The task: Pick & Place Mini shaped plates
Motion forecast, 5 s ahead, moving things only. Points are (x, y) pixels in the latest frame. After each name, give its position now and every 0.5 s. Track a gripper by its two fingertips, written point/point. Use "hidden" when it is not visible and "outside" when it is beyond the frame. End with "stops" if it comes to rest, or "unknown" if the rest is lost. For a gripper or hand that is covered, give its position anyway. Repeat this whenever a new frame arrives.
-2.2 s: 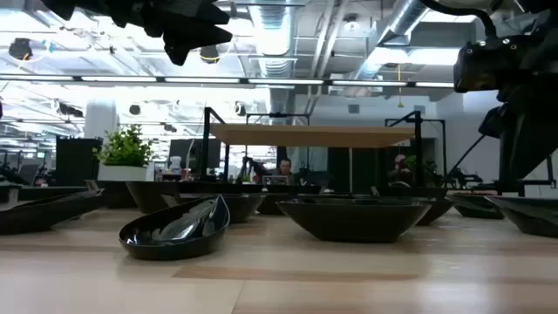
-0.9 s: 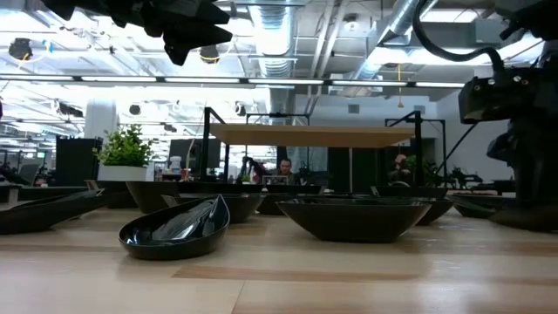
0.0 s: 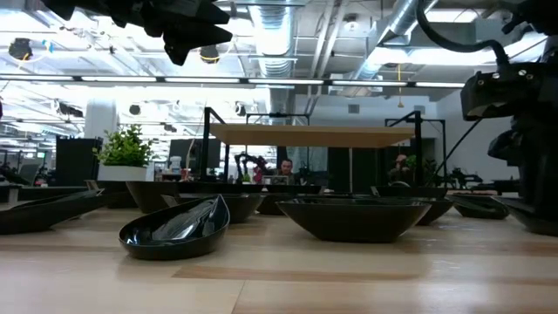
black teardrop mini plate: (541, 216) (537, 214) (519, 189) (434, 98) (344, 58) (369, 89) (375, 110) (374, 114) hidden hidden hidden
robot's right gripper: (540, 223)/(531, 223) (541, 224)/(541, 224) (527, 188)/(527, 188) (396, 89)/(396, 89) (343, 60)/(343, 61) (371, 93)/(371, 93) (372, 111)/(373, 111) (375, 114)/(375, 114) (371, 129)/(371, 129) (370, 129)/(371, 129) (370, 119)/(374, 120)

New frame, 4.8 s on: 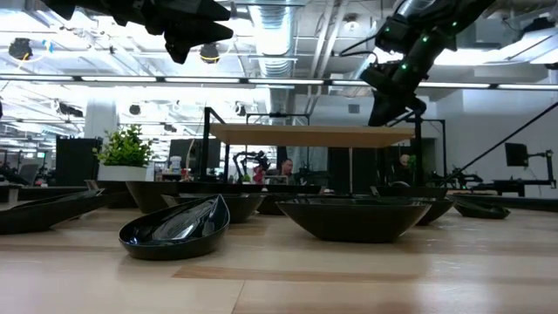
robot's right gripper: (369, 125)/(373, 126) (375, 88)/(378, 90) (401, 56)/(403, 60) (452, 140)/(453, 144) (475, 180)/(475, 182) (482, 206)/(482, 206) (480, 205)/(480, 204) (484, 219)/(484, 216) (482, 213)/(481, 212) stops

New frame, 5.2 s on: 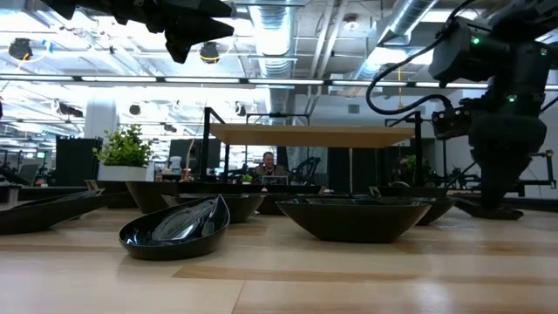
black teardrop mini plate: (486, 209) (474, 182) (425, 136) (376, 90) (370, 102) (371, 112) (371, 115) (372, 117) (372, 120) (374, 123) (375, 125)
robot's right gripper: (483, 209)/(483, 209) (473, 178)/(473, 178) (427, 130)/(427, 130) (381, 91)/(381, 91) (377, 112)/(378, 112) (377, 113)/(377, 114) (380, 117)/(380, 117) (379, 118)/(379, 118) (378, 117)/(380, 118) (378, 117)/(380, 118) (370, 73)/(371, 74)

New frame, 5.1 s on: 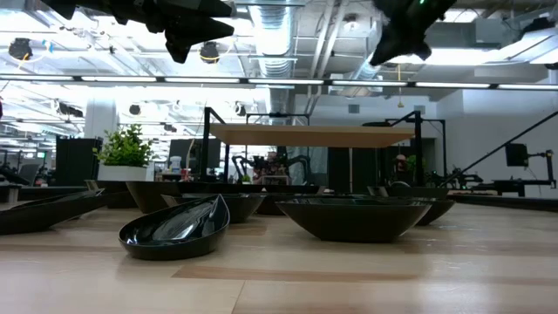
robot's left gripper: (231, 84)/(228, 73) (220, 101)/(215, 87) (137, 180)/(111, 168) (15, 265)/outside (17, 278)/(16, 269) (50, 272)/(55, 267) (58, 268)/(57, 266) (60, 276)/(60, 274) (65, 282)/(65, 281) (57, 286)/(56, 285) (52, 288)/(52, 288)
robot's right gripper: (369, 58)/(370, 59) (388, 45)/(388, 47) (423, 75)/(422, 77) (433, 82)/(431, 84) stops

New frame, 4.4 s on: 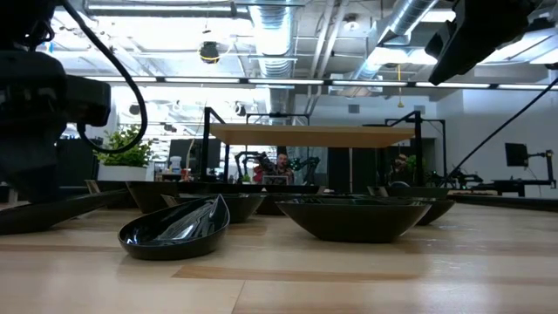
black teardrop mini plate: (58, 206) (57, 205) (56, 204) (91, 163) (150, 93) (209, 24) (266, 18) (288, 24) (288, 27) (288, 29) (288, 31)
robot's left gripper: (58, 285)/(57, 284) (54, 287)/(53, 287) (53, 287)/(53, 287) (63, 258)/(62, 258) (144, 142)/(144, 142) (205, 69)/(206, 69) (266, 78)/(267, 78) (275, 84)/(276, 84) (276, 84)/(276, 84) (276, 87)/(276, 87) (275, 89)/(275, 89)
robot's right gripper: (433, 81)/(431, 83) (433, 81)/(430, 83) (433, 81)/(431, 83) (432, 81)/(430, 83) (424, 74)/(422, 77) (361, 30)/(362, 31) (342, 31)/(343, 31) (318, 13)/(319, 12) (306, 21)/(317, 19) (289, 3)/(306, 4) (289, 23)/(304, 22)

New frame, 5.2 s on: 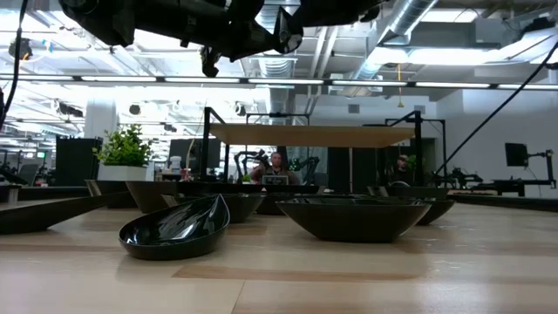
black teardrop mini plate: (289, 32) (289, 31) (289, 31) (291, 31) (293, 31) (295, 33) (296, 34) (321, 58) (346, 82) (371, 106) (370, 122)
robot's left gripper: (274, 89)/(275, 89) (275, 87)/(276, 87) (275, 86)/(276, 85) (275, 86)/(276, 85) (274, 84)/(277, 80) (271, 82)/(277, 76) (254, 70)/(259, 64) (244, 55)/(249, 49) stops
robot's right gripper: (290, 23)/(303, 23) (292, 22)/(299, 22) (291, 21)/(295, 21) (294, 21)/(294, 21) (293, 22)/(294, 22) (293, 23)/(294, 23) (300, 24)/(300, 24) (341, 38)/(341, 38) (356, 83)/(357, 83) (371, 106)/(371, 106) (369, 123)/(370, 123)

